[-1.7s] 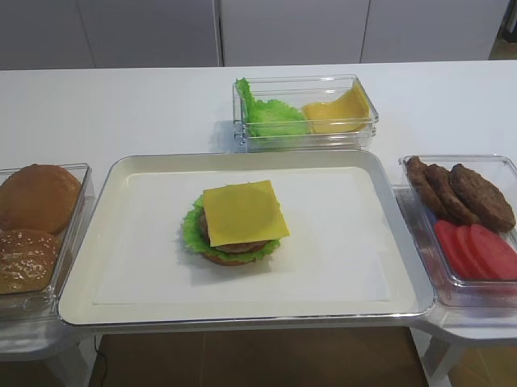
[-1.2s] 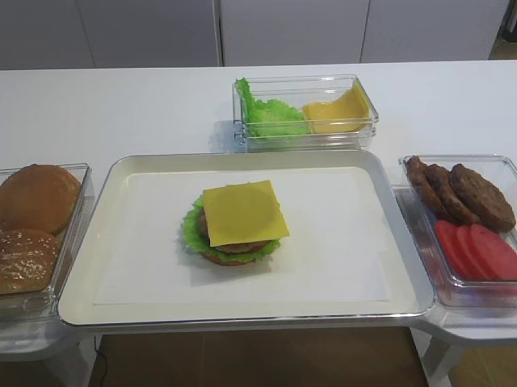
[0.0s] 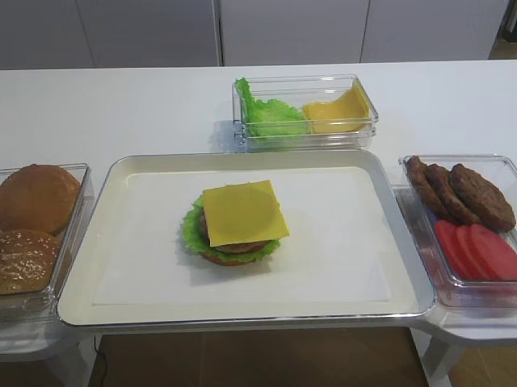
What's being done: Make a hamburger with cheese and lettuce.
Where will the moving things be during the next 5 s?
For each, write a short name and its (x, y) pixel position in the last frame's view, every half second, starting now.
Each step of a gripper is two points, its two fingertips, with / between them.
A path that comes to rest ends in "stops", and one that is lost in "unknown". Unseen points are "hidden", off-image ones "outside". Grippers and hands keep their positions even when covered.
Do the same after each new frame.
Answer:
robot's left gripper: outside outside outside outside outside outside outside outside outside outside outside/(3, 98)

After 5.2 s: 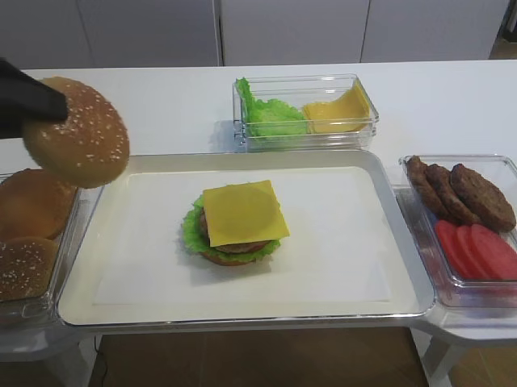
sesame top bun: (76, 132) (195, 138) (240, 166) (244, 179) (245, 183) (249, 181) (248, 176) (247, 185) (245, 190) (244, 194) (242, 198)
robot's left gripper: (55, 122)/(66, 109) (179, 131)/(187, 117) (223, 169)/(232, 158) (224, 168)/(232, 156) (226, 182)/(233, 171) (235, 173)/(242, 161) (225, 167)/(231, 154) (225, 177)/(232, 165) (223, 181)/(230, 169) (224, 187)/(231, 175) (219, 195)/(230, 176)

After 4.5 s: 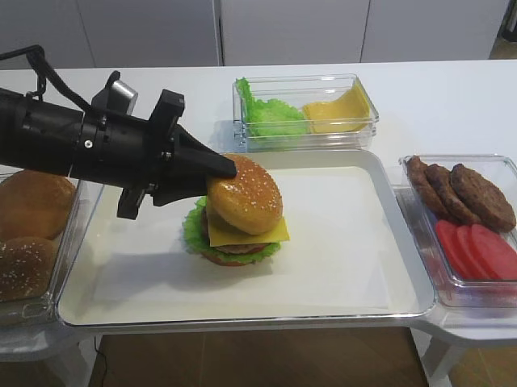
sesame top bun: (244, 194) (242, 198) (241, 200) (239, 203) (237, 206) (238, 208) (241, 208) stops
robot's left gripper: (224, 187)/(231, 175) (219, 195)/(230, 177) (216, 198)/(232, 172) (211, 206)/(235, 169) (205, 210)/(233, 172) (208, 213)/(239, 177) (197, 207)/(225, 169) (200, 210)/(227, 171) (201, 213)/(228, 173) (189, 200)/(216, 161) (101, 152)/(139, 124)

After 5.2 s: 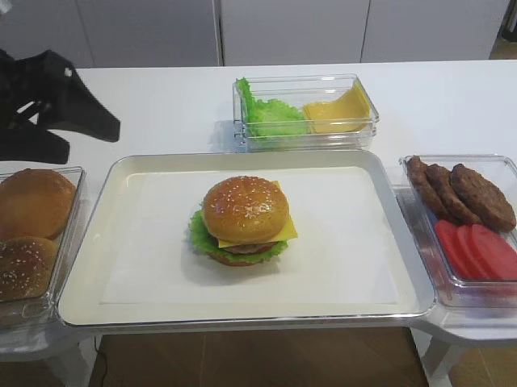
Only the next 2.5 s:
robot's left gripper: (57, 159)/(102, 139) outside outside stops

